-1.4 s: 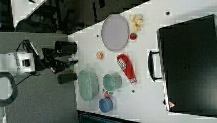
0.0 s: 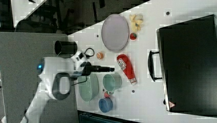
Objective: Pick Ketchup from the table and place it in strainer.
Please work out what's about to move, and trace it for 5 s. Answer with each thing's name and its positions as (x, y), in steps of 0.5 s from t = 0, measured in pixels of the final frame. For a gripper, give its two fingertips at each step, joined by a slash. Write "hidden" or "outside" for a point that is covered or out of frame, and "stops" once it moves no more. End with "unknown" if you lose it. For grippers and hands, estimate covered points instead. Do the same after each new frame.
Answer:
red ketchup bottle: (126, 68) (127, 69) (128, 69) (123, 70) (116, 72) (95, 75) (75, 78) (71, 84) (77, 85) (81, 86) (86, 85)
robot gripper: (113, 69)/(115, 70) (120, 68)/(122, 69) (127, 68)/(129, 67) (126, 68)/(128, 68) (119, 69)/(121, 69) (98, 72)/(100, 72) (78, 75)/(80, 75) (74, 82)/(76, 82) (80, 85)/(82, 85) (74, 80)/(77, 83) (66, 75)/(70, 81)

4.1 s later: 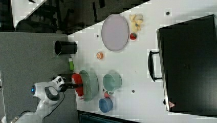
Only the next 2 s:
red ketchup bottle: (78, 86) (82, 85) (86, 85) (88, 85) (88, 85)
robot gripper: (81, 85)/(83, 85) (73, 79)/(76, 83) (64, 74)/(69, 81) (61, 68)/(66, 79) (63, 61)/(68, 78)

